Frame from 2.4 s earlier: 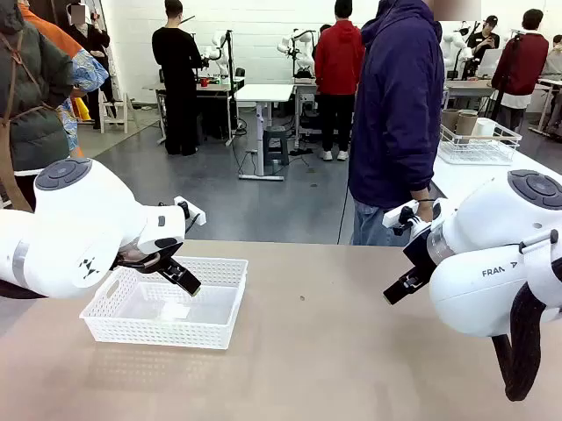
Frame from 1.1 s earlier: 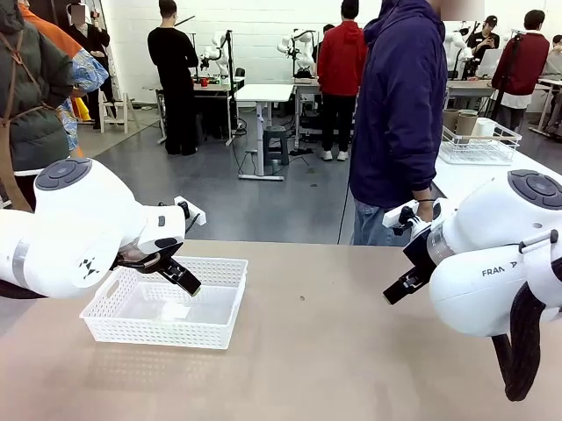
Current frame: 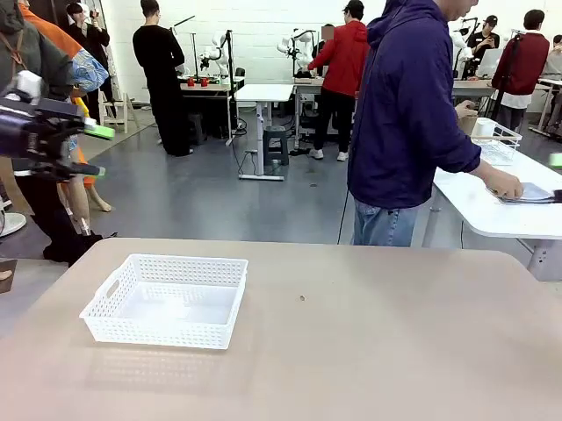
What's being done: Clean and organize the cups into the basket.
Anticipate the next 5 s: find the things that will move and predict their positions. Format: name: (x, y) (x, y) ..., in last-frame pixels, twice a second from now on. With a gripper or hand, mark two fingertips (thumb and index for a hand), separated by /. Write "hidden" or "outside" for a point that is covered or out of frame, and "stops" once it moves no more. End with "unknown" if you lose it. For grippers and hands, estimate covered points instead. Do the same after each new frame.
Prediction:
brown cup: (465, 125) (458, 118) (457, 95) (465, 97) (470, 99) (470, 98) (462, 103) (463, 100) (466, 118) (469, 140) (466, 259)
blue towel: (522, 193) (520, 192) (514, 120) (492, 116) (479, 118) (478, 121) (482, 125) (479, 122) (477, 134) (476, 149) (474, 153)
hand on the left: (477, 113)/(474, 104) (466, 120)/(469, 116) (479, 89)/(479, 78) (468, 92)/(475, 82) (464, 92)/(475, 83) (470, 91)/(480, 82) (458, 96)/(470, 86) (457, 94)/(468, 86) (463, 104)/(474, 98) (472, 116)/(482, 114) (471, 124)/(486, 130)
hand on the right: (513, 192)/(522, 194) (515, 189)/(525, 190) (506, 88)/(514, 95) (489, 89)/(497, 93) (480, 90)/(488, 93) (488, 91)/(498, 94) (472, 90)/(479, 98) (483, 85)/(493, 91) (490, 103)/(502, 105) (494, 125)/(511, 124) (449, 239)/(491, 233)
robot's left gripper: (116, 138)/(107, 172) (36, 130)/(39, 172) (0, 168)/(5, 211) outside stops
robot's right gripper: (548, 195)/(546, 162) outside outside outside stops

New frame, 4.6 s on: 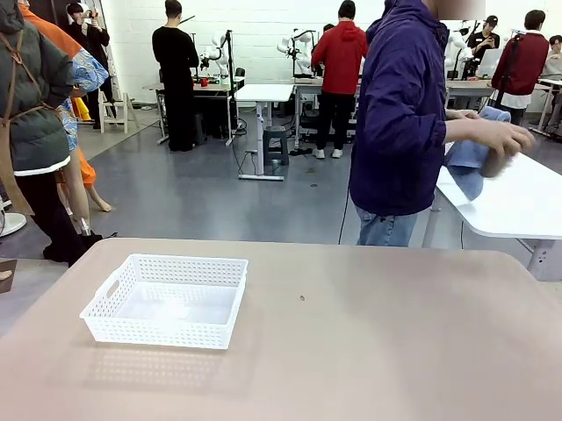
brown cup: (498, 155) (458, 285) (438, 298) stops
blue towel: (474, 152) (474, 153) (473, 153) (472, 149) (458, 131) (437, 127) (436, 127) (439, 128) (458, 131) (465, 131) (466, 125)
hand on the left: (470, 118)/(483, 119) (472, 125)/(486, 132) (472, 126)/(486, 133) (469, 123)/(481, 129) (457, 107)/(464, 102) (438, 104)/(445, 100) (436, 104)/(443, 100) (439, 104)/(446, 99) (459, 103)/(468, 98) (471, 107)/(480, 102) (460, 103)/(468, 98)
hand on the right: (512, 137)/(533, 140) (434, 264)/(480, 256) (418, 284)/(455, 286) (483, 239)/(515, 244) (465, 114)/(470, 119) (441, 108)/(446, 113) (439, 106)/(444, 112) (443, 102)/(450, 111) (472, 106)/(479, 118) (480, 104)/(486, 114) (474, 100)/(480, 109)
robot's left gripper: outside outside outside outside outside (21, 175)/(14, 211) (107, 245)/(78, 260) (66, 266)/(37, 261) (69, 265)/(39, 260) (83, 265)/(51, 247) (79, 278)/(43, 261)
robot's right gripper: outside outside outside outside outside outside (529, 277)/(530, 292) (510, 310)/(523, 332) (509, 308)/(522, 331) (508, 309)/(522, 331) (514, 302)/(536, 326)

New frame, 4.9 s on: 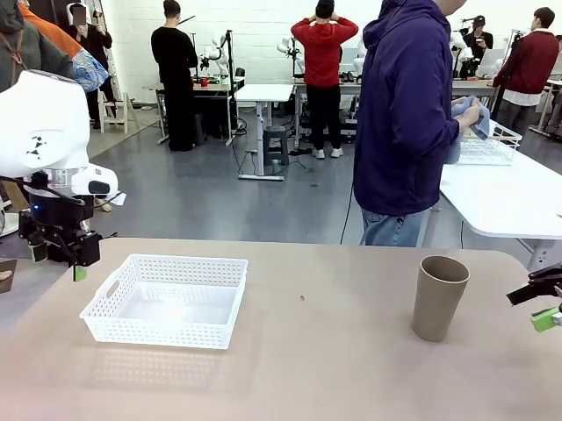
brown cup: (438, 298) (438, 298) (438, 298) (438, 298) (438, 298) (438, 298) (438, 298) (437, 298) (433, 297) (425, 297) (420, 298)
brown cup: hidden (448, 114) (444, 105) (457, 98) (467, 96) (472, 99) hidden hidden hidden hidden hidden
blue towel: (466, 125) (465, 124) (460, 123) (472, 123) (479, 120) (476, 112) (481, 116) stops
hand on the left: (462, 104)/(471, 99) (450, 100)/(456, 95) (443, 102)/(449, 95) (465, 88)/(479, 79) (467, 88)/(479, 80) (461, 92)/(474, 85) (466, 91)/(477, 82) (467, 90)/(479, 81) (468, 91)/(482, 82) stops
hand on the right: (475, 103)/(480, 111) (472, 90)/(478, 100) (469, 94)/(475, 103) (480, 89)/(492, 96) (479, 87)/(489, 87) (484, 88)/(496, 89) (476, 86)/(498, 93) (478, 88)/(499, 94) (480, 90)/(500, 96) (480, 91)/(499, 98) (479, 92)/(497, 99)
robot's left gripper: (78, 279)/(43, 261) (91, 274)/(56, 258) (95, 274)/(60, 259) (95, 274)/(60, 259) (101, 265)/(65, 252) (106, 274)/(71, 261) (105, 280)/(69, 267) (100, 288)/(64, 275) (99, 300)/(62, 290) (107, 311)/(70, 302) (99, 311)/(92, 309)
robot's right gripper: (511, 301)/(533, 325) (513, 299)/(531, 329) (499, 296)/(512, 326) (503, 297)/(516, 326) (476, 295)/(491, 327) (460, 294)/(470, 321) (441, 294)/(450, 321) (428, 297)/(438, 324) (417, 297)/(428, 325) (409, 303)/(421, 331) (406, 317)/(408, 322)

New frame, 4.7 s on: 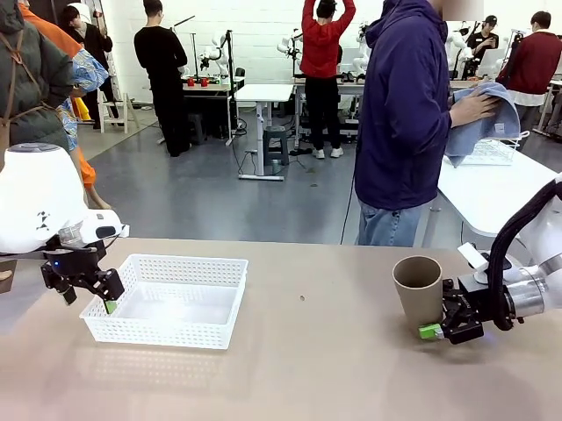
white perforated plastic basket: (169, 301) (166, 301) (164, 303) (165, 306) (183, 300) (224, 298) (264, 290) (285, 287) (293, 288) stops
brown cup: (421, 297) (419, 298) (418, 298) (422, 295) (442, 267) (480, 219) (485, 213) (482, 216) (482, 216) (482, 216) (448, 216)
brown cup: hidden hidden hidden hidden hidden (470, 98) (465, 104) (462, 108) stops
blue towel: (482, 119) (482, 120) (481, 121) (481, 122) (479, 123) (481, 126) (479, 130) stops
hand on the left: (471, 89)/(486, 82) (471, 90)/(486, 83) (471, 90)/(486, 83) (471, 89)/(487, 82) (469, 90)/(484, 83) (461, 97)/(474, 89) (455, 101)/(467, 95) (454, 101)/(467, 95) (455, 100)/(469, 93) (454, 102)/(467, 96) (454, 104)/(465, 99)
hand on the right: (479, 91)/(498, 99) (478, 92)/(497, 99) (478, 93)/(496, 99) (477, 95)/(494, 101) (476, 95)/(492, 102) (480, 98)/(494, 103) (480, 96)/(488, 101) (476, 94)/(483, 99) stops
robot's left gripper: (106, 312)/(79, 305) (100, 311)/(91, 309) (99, 311)/(94, 310) (98, 310)/(96, 310) (115, 309)/(113, 309) (157, 310)/(155, 310) (203, 301)/(201, 301) (231, 298)/(229, 297) stops
robot's right gripper: (406, 308)/(415, 329) (406, 314)/(411, 325) (406, 319)/(407, 322) (407, 315)/(411, 324) (420, 280)/(432, 304) (463, 215)/(473, 236) (451, 229)/(462, 251) (452, 228)/(462, 251) (452, 228)/(462, 251) (452, 228)/(462, 251) (441, 237)/(453, 262)

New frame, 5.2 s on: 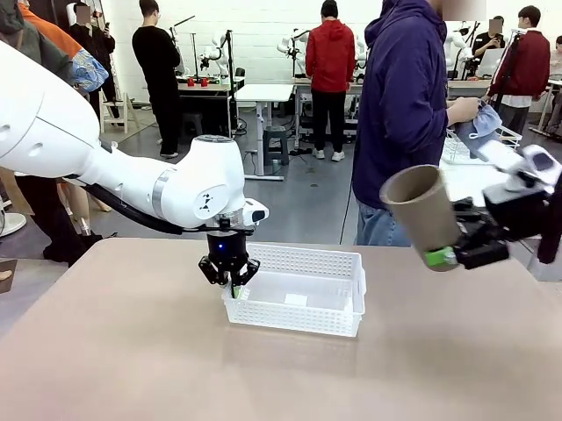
brown cup: (425, 217) (375, 238) (331, 255) (323, 257) (321, 264) (318, 267) (317, 272) (318, 282) (319, 292) stops
robot's right gripper: (414, 235)/(424, 259) (366, 264)/(369, 284) (344, 267)/(344, 285) (336, 269)/(336, 287) (337, 270)/(337, 288) (332, 275)/(329, 297) (338, 271)/(334, 293) (338, 288)/(333, 310) (338, 295)/(334, 320) (338, 295)/(334, 320) (336, 229)/(332, 253)

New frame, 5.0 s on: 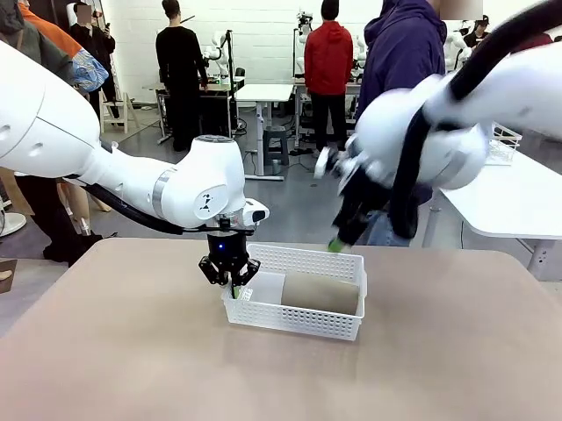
brown cup: hidden (459, 103) (462, 112) (476, 137) (463, 215) (445, 288) (450, 300) stops
blue towel: hidden (484, 131) (473, 138) (473, 141) (476, 145) (471, 150) (467, 149) (454, 144) (443, 132) (445, 132) (450, 135)
hand on the left: outside (451, 103)/(463, 99) (452, 104)/(465, 101) (464, 109)/(479, 105) (474, 115)/(490, 111) (475, 120)/(492, 117) (469, 121)/(486, 118) (462, 109)/(475, 105) (448, 101)/(458, 98) (450, 103)/(459, 99) (455, 106)/(465, 103)
hand on the right: outside (487, 89)/(495, 98) (485, 88)/(499, 96) (494, 119)/(513, 118) (461, 202)/(492, 186) (417, 270)/(460, 257) (446, 252)/(483, 249) (472, 130)/(485, 138) (457, 100)/(466, 109) (459, 102)/(468, 111) (467, 105)/(475, 115)
robot's right gripper: (336, 229)/(332, 253) (441, 203)/(455, 230) (512, 256)/(537, 287) (543, 257)/outside (543, 256)/(560, 285) (543, 256)/(560, 285) (543, 256)/(560, 285) (543, 256)/(560, 285) (539, 260)/(558, 289) (502, 288)/(518, 315) (483, 295)/(497, 321)

